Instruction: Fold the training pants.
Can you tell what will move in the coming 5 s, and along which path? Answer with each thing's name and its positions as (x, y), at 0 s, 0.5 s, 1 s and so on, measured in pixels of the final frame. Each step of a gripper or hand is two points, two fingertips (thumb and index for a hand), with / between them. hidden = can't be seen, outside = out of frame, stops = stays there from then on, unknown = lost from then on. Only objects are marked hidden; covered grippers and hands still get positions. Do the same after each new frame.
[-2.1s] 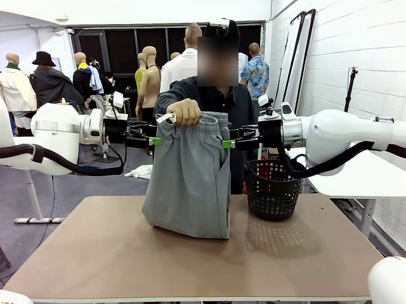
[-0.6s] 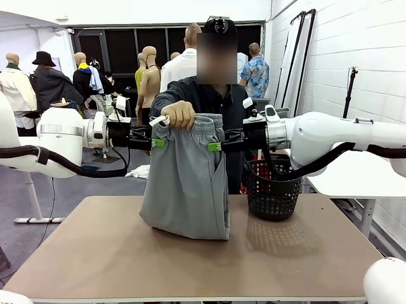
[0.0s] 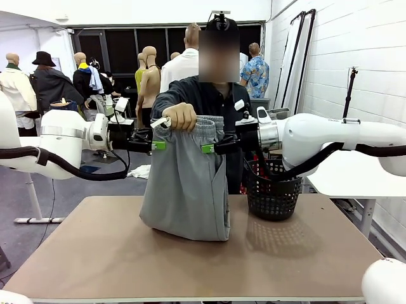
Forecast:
robot's left gripper: (166, 146)/(169, 135) (164, 152)/(169, 141) (173, 152)/(174, 143) (178, 150)/(179, 142) (182, 151)/(183, 144) (179, 138)/(180, 135) (180, 145)/(180, 145) stops
robot's right gripper: (206, 141)/(202, 148) (209, 140)/(203, 147) (207, 141)/(202, 149) (205, 144)/(199, 152) (205, 144)/(200, 150) (203, 143)/(202, 146) (202, 146)/(202, 147) (203, 149)/(203, 150) stops

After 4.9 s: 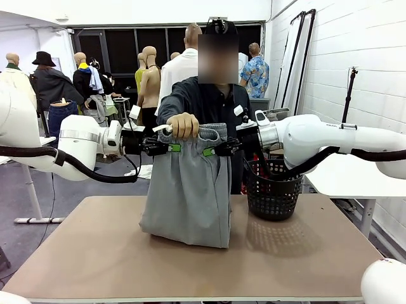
black perforated basket: (273, 189) (273, 189) (273, 189) (273, 189) (273, 189) (273, 189) (273, 189) (273, 189) (273, 189) (274, 188) (280, 176)
hand on the left: (197, 130)/(195, 137) (209, 118)/(197, 122) outside outside outside outside outside outside (237, 167)/(237, 175) (252, 158)/(244, 171) (260, 153)/(260, 165)
hand on the right: outside outside outside outside outside outside (238, 189)/(242, 193) outside (278, 158)/(287, 160) outside outside

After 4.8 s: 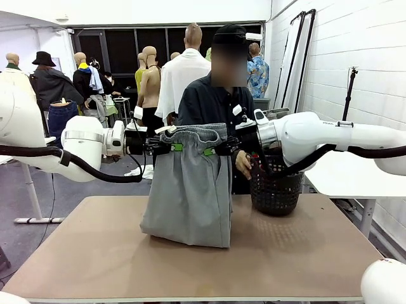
gray training pants: (190, 187) (190, 181) (191, 174) (193, 172) (195, 171) (197, 169) (196, 179) (194, 189) (193, 196) (193, 199) (193, 200)
black perforated basket: (275, 184) (286, 164) (291, 154) (300, 150) (309, 147) (318, 143) (320, 146) stops
hand on the left: (252, 157)/(251, 169) (272, 147)/(272, 158) (289, 139)/(290, 149) (299, 137)/(303, 145) (309, 135)/(315, 142) (319, 132)/(328, 139) (318, 136)/(322, 144) outside (258, 181)/(261, 187) outside outside
robot's left gripper: (182, 147)/(182, 147) (182, 140)/(182, 139) (183, 127)/(182, 126) (184, 112)/(183, 111) (184, 111)/(183, 110) (184, 130)/(184, 129) (187, 148)/(186, 147) (183, 162)/(183, 162) (177, 176)/(177, 176) stops
robot's right gripper: (205, 151)/(205, 151) (203, 143)/(203, 144) (203, 130)/(203, 131) (204, 115)/(204, 116) (206, 113)/(206, 115) (206, 131)/(206, 132) (207, 149)/(207, 150) (207, 163)/(207, 164) (205, 173)/(204, 174) stops

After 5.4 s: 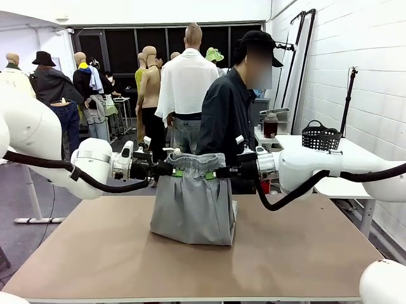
gray training pants: (195, 201) (195, 206) (195, 210) (196, 211) (196, 214) (197, 218) stops
robot's left gripper: (183, 174)/(182, 175) (185, 182)/(184, 183) (186, 185)/(186, 186) (186, 186)/(186, 187) (188, 191)/(187, 192) (190, 195)/(190, 196) (192, 198)/(191, 199) (193, 202)/(192, 203) stops
robot's right gripper: (207, 176)/(206, 176) (210, 185)/(209, 184) (210, 187)/(209, 186) (210, 189)/(209, 188) (211, 194)/(210, 193) (213, 199)/(213, 198) (215, 203)/(214, 202) stops

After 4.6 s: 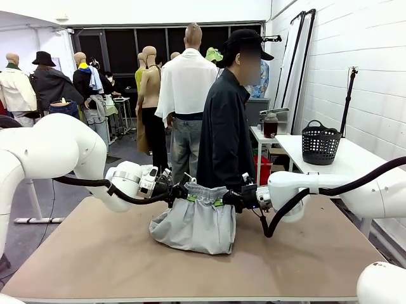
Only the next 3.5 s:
robot's left gripper: (195, 201)/(194, 202) (195, 202)/(195, 203) (196, 202)/(195, 204) (193, 197)/(189, 206) (189, 191)/(181, 205) (184, 190)/(175, 204) stops
robot's right gripper: (216, 206)/(215, 205) (216, 206)/(215, 205) (217, 207)/(215, 205) (224, 208)/(218, 199) (237, 207)/(227, 194) (240, 204)/(229, 192) stops

